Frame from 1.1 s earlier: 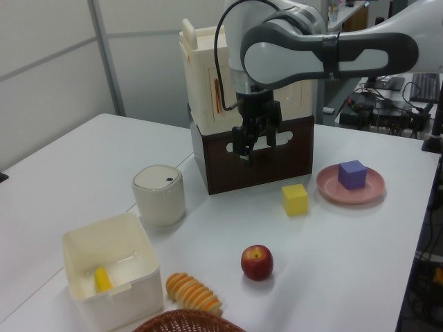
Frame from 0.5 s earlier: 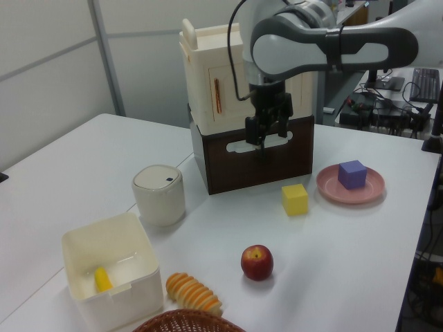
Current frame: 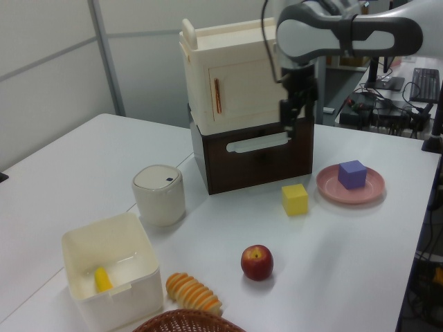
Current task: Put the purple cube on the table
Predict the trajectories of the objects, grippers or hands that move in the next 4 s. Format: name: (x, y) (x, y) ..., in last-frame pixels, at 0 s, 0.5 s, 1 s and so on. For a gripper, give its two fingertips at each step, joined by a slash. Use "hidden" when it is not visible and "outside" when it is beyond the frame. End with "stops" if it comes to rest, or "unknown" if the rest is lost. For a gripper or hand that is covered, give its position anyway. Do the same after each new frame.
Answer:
purple cube: (352, 174) (352, 174) (352, 174) (352, 174) (351, 174) (344, 170) (313, 167) (279, 179) (258, 207)
gripper: (310, 119)/(294, 136) (337, 128)/(330, 144) (346, 143)/(352, 157) (350, 158)/(359, 173) (351, 168)/(358, 182) (347, 164)/(351, 175) (316, 163)/(317, 174) (281, 173)/(279, 187) (258, 177)/(251, 199)

